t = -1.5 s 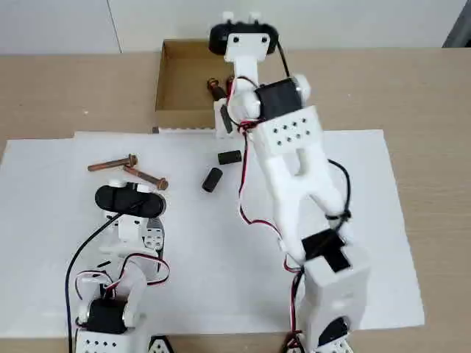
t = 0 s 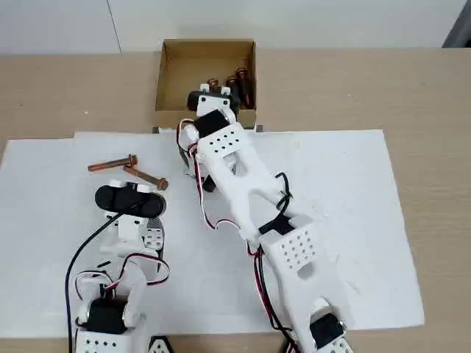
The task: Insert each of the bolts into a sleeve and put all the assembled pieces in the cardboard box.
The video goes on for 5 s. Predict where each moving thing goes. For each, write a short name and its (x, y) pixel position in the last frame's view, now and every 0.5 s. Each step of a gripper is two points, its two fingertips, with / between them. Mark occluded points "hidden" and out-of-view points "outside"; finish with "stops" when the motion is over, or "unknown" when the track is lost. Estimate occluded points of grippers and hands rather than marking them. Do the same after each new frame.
black sleeve: (212, 179) hidden hidden hidden hidden (326, 202) (324, 206) (322, 211) stops
left gripper: (147, 207)/(153, 208) (147, 207)/(153, 208) (147, 207)/(153, 208) (128, 186)/(138, 187) (109, 165)/(123, 167) (97, 149)/(112, 153) (112, 155)/(121, 168) (127, 161)/(130, 184) (137, 165)/(140, 190) (142, 169)/(145, 188) (149, 170)/(148, 182)
right gripper: (202, 174)/(222, 182) (205, 154)/(221, 160) (208, 135)/(220, 138) (246, 158)/(259, 163) (284, 182)/(299, 188) (315, 202)/(330, 209) (313, 206)/(329, 214) (312, 210)/(327, 218) stops

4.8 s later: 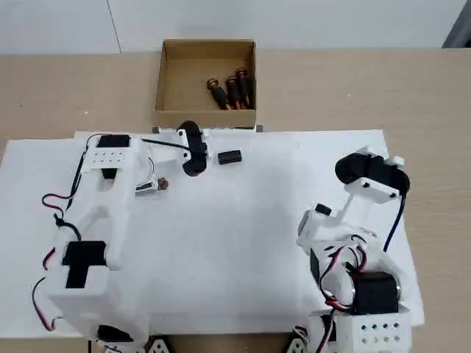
black sleeve: (322, 213) (323, 210) (325, 208) (328, 206) (329, 213) hidden hidden (230, 218) stops
copper-colored bolt: (146, 177) (152, 171) (157, 164) (165, 156) hidden (141, 169) (159, 174) (189, 181) (199, 190) (206, 191) (208, 192)
left gripper: (146, 172)/(146, 185) (152, 166)/(153, 177) (159, 160)/(159, 170) (166, 152)/(169, 160) (169, 148)/(176, 153) (149, 161)/(160, 160) (152, 171)/(165, 166) (177, 174)/(190, 168) (185, 179)/(198, 174) (192, 179)/(205, 175) (195, 180)/(208, 175)
right gripper: (311, 213)/(327, 221) (313, 210)/(329, 217) (314, 207)/(330, 214) (317, 206)/(334, 212) (319, 212)/(336, 214) (292, 209)/(309, 206) (256, 211)/(271, 204) (223, 220)/(237, 210) (221, 215)/(235, 205) stops

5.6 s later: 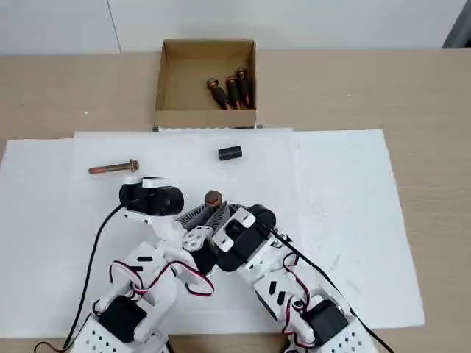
black sleeve: (228, 216) (228, 216) (236, 213) (260, 211) (280, 201) (276, 151) (250, 95) hidden hidden (206, 108) (207, 108)
copper-colored bolt: (224, 211) (230, 218) (238, 214) (261, 212) (281, 201) (276, 151) (250, 95) hidden hidden (202, 106) (202, 106)
left gripper: (211, 204)/(225, 201) (205, 197)/(240, 204) (189, 185)/(228, 191) (167, 195)/(188, 198) (150, 203)/(156, 204) stops
right gripper: (220, 218)/(234, 207) (220, 218)/(234, 207) (227, 213)/(241, 202) (251, 211)/(267, 204) (271, 202)/(288, 197) (267, 154)/(283, 150) (241, 92)/(254, 86) (225, 72)/(238, 62) (206, 94)/(225, 69) (205, 97)/(225, 75) (219, 106)/(241, 89)

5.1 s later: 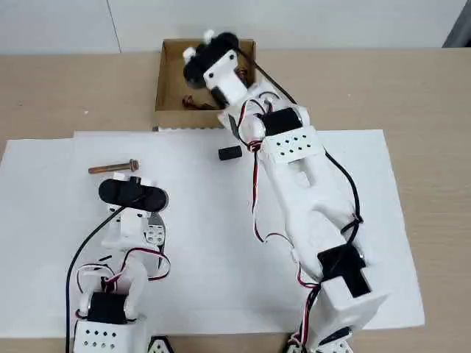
left gripper: (149, 202)/(155, 203) (149, 202)/(155, 203) (149, 202)/(155, 203) (149, 202)/(155, 203) (149, 202)/(155, 203) (149, 202)/(155, 203) (149, 202)/(155, 203) (146, 198)/(152, 199) (130, 178)/(142, 182) (114, 157)/(131, 164) (98, 142)/(118, 155)
right gripper: (223, 109)/(245, 92) (231, 144)/(244, 124) (233, 160)/(238, 137) (230, 164)/(233, 142) (230, 162)/(230, 145) (230, 159)/(229, 146) (235, 156)/(236, 144) (247, 158)/(253, 147) (274, 180)/(283, 171) (300, 202)/(314, 195) (322, 220)/(339, 215)

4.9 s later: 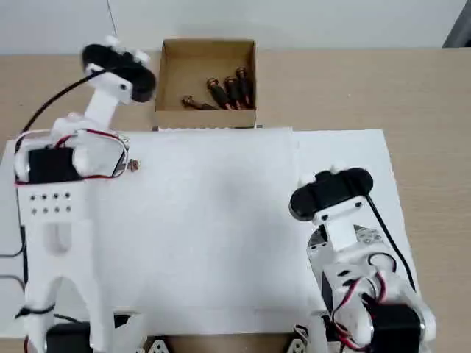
black sleeve: hidden hidden hidden hidden hidden hidden hidden hidden (321, 209) (315, 195) (294, 194)
copper-colored bolt: (114, 168) (114, 168) (114, 168) (114, 168) (114, 168) (113, 166) (113, 163) hidden (149, 106) (149, 140) (158, 165)
left gripper: (102, 140)/(123, 150) (94, 148)/(109, 168) (103, 153)/(114, 174) (113, 156)/(121, 175) (118, 161)/(123, 173) (119, 161)/(122, 169) (126, 141)/(131, 149) (143, 103)/(150, 109) (146, 98)/(157, 101) (145, 135)/(157, 135) (151, 161)/(162, 159)
right gripper: (322, 220)/(339, 215) (322, 221)/(339, 215) (322, 221)/(339, 215) (320, 220)/(337, 215) (320, 220)/(337, 215) (317, 221)/(334, 215) (315, 219)/(332, 212) (317, 218)/(335, 211) (313, 216)/(331, 210) (306, 202)/(324, 197) (285, 200)/(302, 195)

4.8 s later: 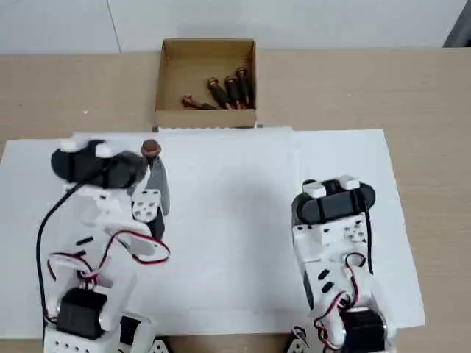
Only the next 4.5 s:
black sleeve: (311, 190) (267, 200) (230, 210) (221, 217) (221, 216) (225, 210) (223, 213) (223, 214) (223, 215) (232, 210)
copper-colored bolt: (152, 160) (167, 172) (180, 181) (188, 178) (199, 184) (203, 187) (208, 192) (217, 208) (223, 215) (232, 211)
left gripper: (146, 157)/(158, 155) (157, 167)/(169, 164) (166, 174)/(178, 170) (172, 172)/(185, 167) (182, 175)/(196, 171) (186, 177)/(199, 173) (191, 181)/(204, 179) (201, 201)/(214, 198) (203, 208)/(229, 215) (177, 198)/(209, 203)
right gripper: (302, 196)/(320, 192) (259, 206)/(276, 199) (222, 216)/(238, 206) (214, 222)/(229, 211) (214, 220)/(229, 209) (218, 214)/(233, 203) (216, 217)/(230, 204) (215, 218)/(230, 206) (215, 218)/(231, 205) (223, 213)/(238, 200)

